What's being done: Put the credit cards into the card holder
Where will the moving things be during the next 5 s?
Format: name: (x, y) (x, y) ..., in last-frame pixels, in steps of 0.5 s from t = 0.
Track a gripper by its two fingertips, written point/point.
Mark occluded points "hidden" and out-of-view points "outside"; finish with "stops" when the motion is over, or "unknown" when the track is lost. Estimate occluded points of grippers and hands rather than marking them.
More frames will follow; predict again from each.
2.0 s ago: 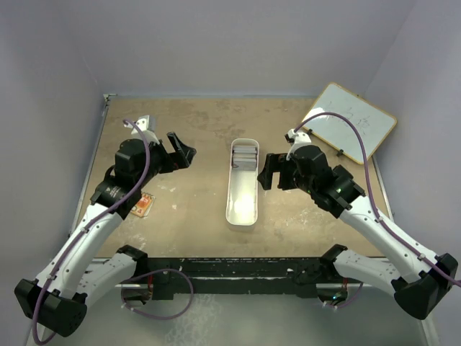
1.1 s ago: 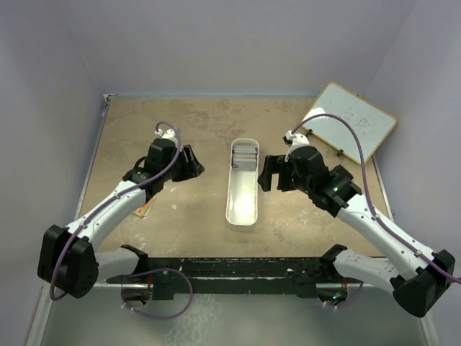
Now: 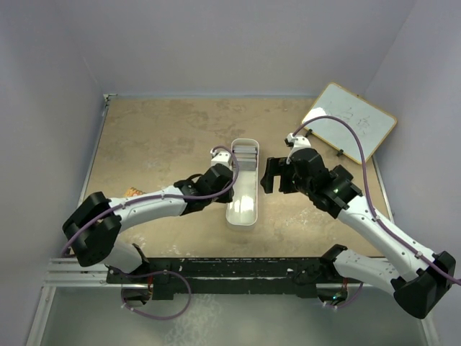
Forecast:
white oblong tray: (242, 183) (238, 186) (232, 193) stops
stack of grey credit cards: (244, 158) (244, 160) (242, 168) stops
robot's left gripper: (228, 192)/(232, 192) (223, 196)/(223, 196) (214, 199)/(215, 199) (217, 204)/(218, 204) (195, 189)/(206, 189) (170, 187)/(183, 182) (166, 188)/(186, 182) (162, 182)/(186, 178) stops
robot's right gripper: (262, 181)/(286, 178) (264, 183)/(287, 180) (254, 180)/(274, 173) (243, 180)/(257, 173) (232, 170)/(244, 160) (232, 174)/(243, 160) (237, 176)/(249, 163) (267, 163)/(284, 158) (306, 162)/(321, 162) (322, 172)/(338, 175) (330, 179)/(333, 180)

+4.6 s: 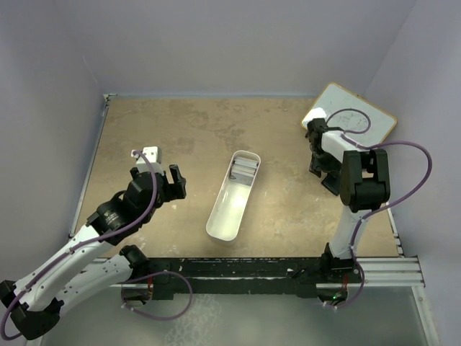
black card holder: (337, 180) (330, 179) (317, 176) (280, 166) (249, 161) (246, 159) (243, 164) (240, 170) (239, 173) (239, 175) (240, 179)
robot's left gripper: (160, 180)/(184, 179) (160, 180)/(182, 179) (167, 181)/(187, 180) (201, 179)/(216, 177) (224, 165)/(232, 159) (239, 159)/(240, 157) (238, 164)/(239, 164) (232, 169)/(233, 168) (235, 171)/(236, 170) (236, 173)/(237, 172) (238, 176)/(239, 176)
robot's right gripper: (322, 176)/(337, 178) (332, 178)/(332, 178) (312, 174)/(312, 174) (281, 168)/(281, 168) (259, 166)/(259, 166) (257, 165)/(257, 165) (261, 168)/(265, 169) (256, 169)/(263, 169) (240, 175)/(249, 175) (241, 177)/(247, 177) (255, 179)/(255, 179)

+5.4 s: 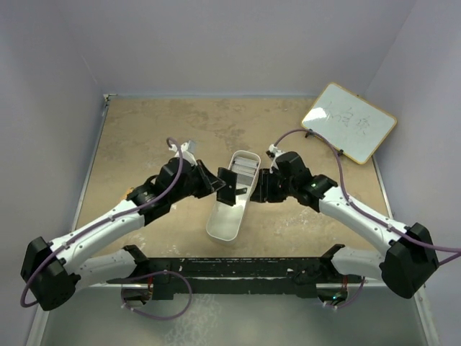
white oblong tray: (233, 195) (233, 195) (231, 193) (225, 178) (223, 169) stops
black card holder: (228, 187) (189, 177) (180, 174) (189, 181) (199, 188) (210, 188) (219, 187) (223, 187) (225, 189) (227, 203) (232, 226)
stack of grey credit cards: (243, 170) (243, 170) (243, 169) (237, 155) (235, 149) stops
robot's left gripper: (223, 183)/(224, 183) (185, 175)/(186, 174) (176, 172)/(177, 171) (187, 178)/(188, 178) (194, 184)/(195, 184) (205, 186)/(206, 185) (216, 184)/(217, 184) (218, 184)/(219, 184) (220, 186)/(221, 186) (220, 190)/(221, 189) (209, 202)/(214, 199)
robot's right gripper: (251, 198)/(259, 198) (241, 217)/(252, 218) (232, 211)/(241, 213) (221, 189)/(229, 191) (217, 178)/(231, 182) (223, 186)/(235, 186) (227, 199)/(233, 199) (234, 200)/(240, 200) (240, 193)/(244, 194) (238, 193)/(239, 193) (240, 207)/(240, 207)

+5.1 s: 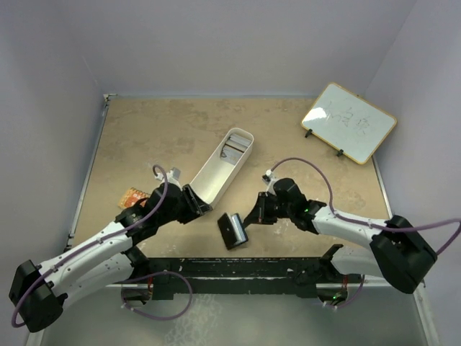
robot's left gripper: (204, 212)/(211, 208) (204, 215)/(215, 210) (209, 221)/(220, 215) (209, 222)/(217, 217) (210, 222)/(216, 219) (213, 224)/(220, 219) (215, 224)/(222, 219) (216, 229)/(225, 224) (223, 226)/(230, 221) (234, 219)/(240, 215) (240, 217)/(247, 213)
robot's right gripper: (245, 221)/(245, 221) (244, 222)/(244, 222) (243, 220)/(243, 220) (254, 223)/(254, 223) (259, 229)/(259, 229) (259, 229)/(259, 229) (259, 229)/(259, 229) (259, 229)/(259, 229) (257, 229)/(257, 229) (255, 223)/(262, 223) (250, 223)/(255, 223)

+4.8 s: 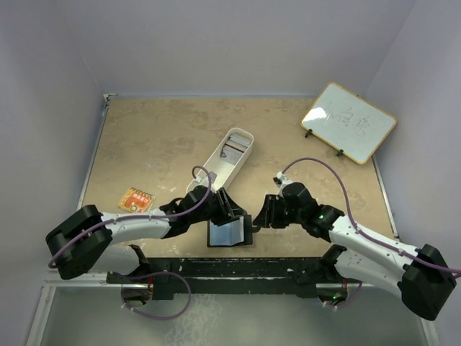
robot's left gripper: (239, 216)/(246, 213) (242, 216)/(248, 212) (242, 215)/(248, 211) (229, 210)/(239, 205) (213, 218)/(226, 213) (212, 221)/(226, 215) (216, 221)/(229, 216) (215, 217)/(228, 211) (215, 219)/(228, 213) stops
robot's right gripper: (254, 222)/(260, 222) (243, 229)/(248, 229) (233, 236)/(238, 236) (238, 234)/(241, 233) stops

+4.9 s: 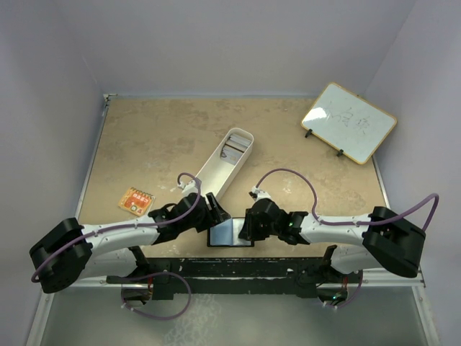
robot's left gripper: (216, 222)/(229, 216) (223, 220)/(234, 213) (227, 217)/(238, 211) (233, 219)/(243, 212) (238, 216)/(248, 209) (241, 216)/(252, 209) (243, 218)/(254, 212) (236, 219)/(248, 213) (212, 201)/(225, 195) (183, 198)/(197, 191) (179, 202)/(194, 195)
robot's right gripper: (239, 236)/(242, 236) (239, 236)/(242, 236) (243, 235)/(248, 234) (246, 231)/(252, 230) (237, 234)/(243, 232) (238, 228)/(244, 227) (244, 216)/(250, 215) (242, 210)/(249, 207) (230, 187)/(242, 183) (220, 159)/(234, 149) (221, 154)/(235, 140)

